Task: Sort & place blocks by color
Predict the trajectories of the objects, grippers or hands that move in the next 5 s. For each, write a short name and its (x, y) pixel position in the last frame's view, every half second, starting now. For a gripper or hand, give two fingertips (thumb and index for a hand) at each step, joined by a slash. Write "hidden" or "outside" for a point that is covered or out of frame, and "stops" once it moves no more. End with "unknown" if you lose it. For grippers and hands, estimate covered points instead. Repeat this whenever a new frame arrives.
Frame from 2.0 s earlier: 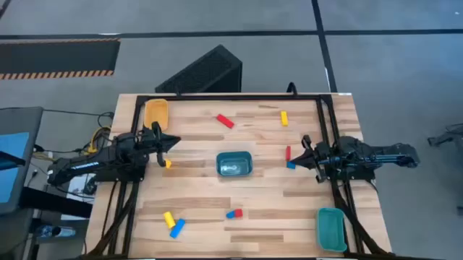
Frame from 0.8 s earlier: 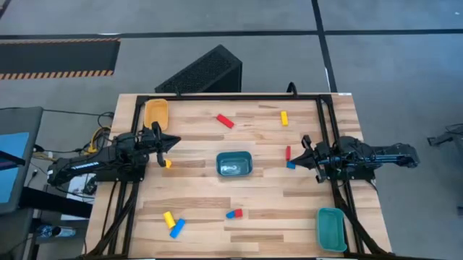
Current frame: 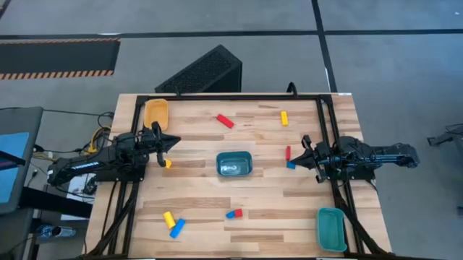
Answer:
red rectangular block: (288, 153) (288, 153) (288, 153) (288, 153) (288, 153) (288, 153) (288, 153) (290, 154) (283, 151) (271, 142) (256, 130)
robot's left gripper: (181, 139)/(181, 139) (181, 139)/(181, 139) (172, 122)/(172, 122) (162, 110)/(162, 110) (175, 117)/(175, 117) (184, 123)/(185, 123) (182, 120)/(185, 122) (180, 118)/(184, 120) (177, 112)/(181, 114) (180, 112)/(185, 115) (184, 113)/(188, 118)
robot's right gripper: (291, 163)/(291, 162) (291, 163)/(291, 162) (294, 141)/(294, 140) (292, 128)/(292, 128) (292, 127)/(292, 127) (293, 143)/(295, 143) (283, 147)/(293, 145) (285, 154)/(291, 152) (279, 150)/(281, 150) (268, 140)/(269, 139) (251, 131)/(253, 130)

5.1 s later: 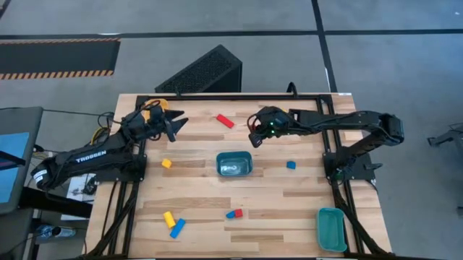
red rectangular block: (253, 128) (246, 125) (234, 149) (235, 162) stops
robot's left gripper: (184, 112)/(188, 118) (185, 111)/(188, 118) (192, 98)/(197, 104) (210, 107)/(215, 113) (211, 116)/(217, 122) (213, 139)/(218, 145) (215, 158)/(217, 168) (209, 162)/(211, 172) (208, 155)/(212, 164) (204, 157)/(208, 165) (203, 158)/(209, 163)
robot's right gripper: (250, 131)/(251, 130) (241, 128)/(242, 126) (230, 151)/(230, 149) (233, 167)/(233, 165) (234, 165)/(234, 159) (233, 174)/(232, 164) (237, 213)/(235, 199) (242, 221)/(241, 207) (240, 217)/(239, 207) (248, 202)/(247, 196) (240, 165)/(241, 159)

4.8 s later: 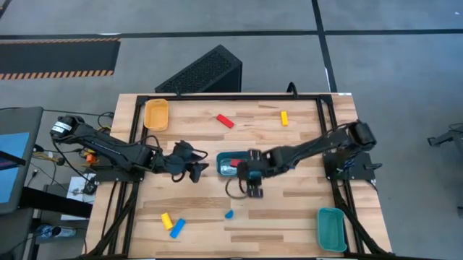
small red cube: hidden (234, 162) hidden hidden (228, 170) stops
robot's left gripper: (203, 158)/(209, 164) (202, 161)/(208, 166) (205, 159)/(210, 166) (206, 159)/(210, 165) (205, 155)/(210, 161) (205, 148)/(211, 153) (205, 145)/(211, 149) (205, 145)/(211, 149) (207, 135)/(213, 138) (225, 124)/(232, 128) (222, 108)/(223, 118)
robot's right gripper: (244, 178)/(245, 172) (239, 164)/(240, 159) (234, 169)/(238, 162) (231, 167)/(236, 158) (226, 136)/(232, 129) (228, 127)/(233, 119) (229, 129)/(230, 124) (232, 117)/(232, 117) (234, 115)/(234, 114) (251, 115)/(251, 115) (265, 130)/(266, 129)

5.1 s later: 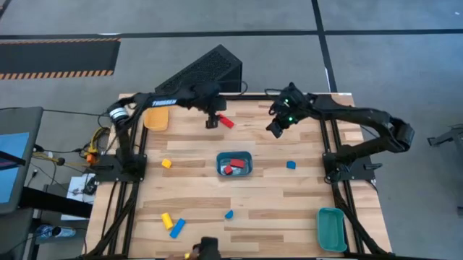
long red block: (225, 121) (227, 120) (229, 114) (237, 98) (239, 105) (241, 120) (243, 136) (240, 156) (238, 167) stops
human hand: outside (190, 256)/(197, 246) (188, 258)/(195, 248) (190, 259)/(203, 254) outside outside outside outside outside outside outside
robot's left gripper: (222, 109)/(221, 118) (224, 115)/(222, 123) (225, 112)/(224, 115) (230, 96)/(230, 100) (234, 101)/(233, 105) (234, 102)/(234, 107) (217, 108)/(219, 117) (208, 124)/(214, 132) (205, 142)/(210, 151) (204, 141)/(208, 150) (207, 150)/(210, 160)
robot's right gripper: (265, 129)/(266, 128) (263, 125)/(265, 123) (259, 123)/(262, 122) (243, 106)/(248, 107) (241, 100)/(245, 101) (241, 108)/(242, 108) (248, 136)/(248, 136) (241, 162)/(242, 161) (239, 167)/(242, 162) (268, 157)/(272, 151) (299, 166)/(304, 159)

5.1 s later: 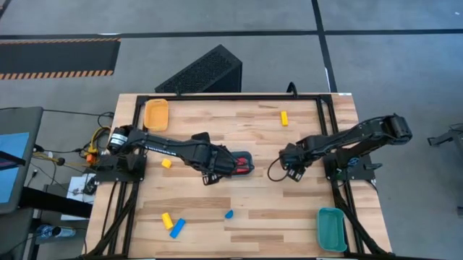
small blue cube: hidden hidden hidden hidden hidden (260, 142) (224, 144) (215, 141) (211, 143) (210, 146) (211, 143)
robot's left gripper: (208, 152)/(210, 162) (221, 159)/(223, 169) (222, 161)/(224, 171) (219, 161)/(220, 171) (201, 160)/(204, 170) (199, 149)/(204, 159) (210, 156)/(214, 167) (183, 147)/(190, 156) (177, 131)/(185, 141) (198, 133)/(205, 145) (202, 128)/(208, 140)
robot's right gripper: (298, 166)/(303, 158) (290, 166)/(294, 156) (289, 171)/(293, 160) (288, 167)/(290, 163) (281, 163)/(284, 158) (258, 144)/(261, 141) (222, 146)/(223, 142) (211, 143)/(210, 139) (212, 143)/(208, 140) (211, 148)/(207, 145) (213, 139)/(210, 137)

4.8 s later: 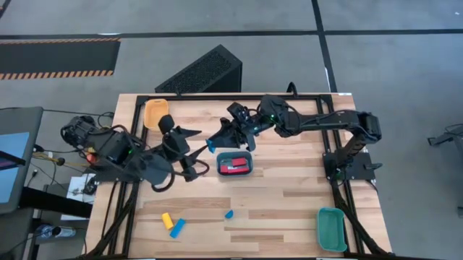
small blue cube: (211, 145) (212, 139) (213, 132) (213, 134) (212, 133) hidden hidden hidden hidden hidden hidden
robot's left gripper: (203, 130)/(209, 142) (202, 123)/(209, 134) (213, 124)/(219, 139) (215, 125)/(221, 140) (214, 126)/(218, 135) (214, 125)/(218, 134) (208, 118)/(213, 126) (179, 100)/(186, 105) (189, 108)/(196, 112) (161, 116)/(168, 117) (151, 112)/(159, 110)
robot's right gripper: (212, 147)/(208, 144) (216, 130)/(212, 128) (215, 132)/(211, 129) (212, 132)/(209, 130) (212, 132)/(209, 130) (212, 132)/(209, 130) (211, 124)/(210, 122) (234, 111)/(235, 107) (259, 96)/(261, 91) stops

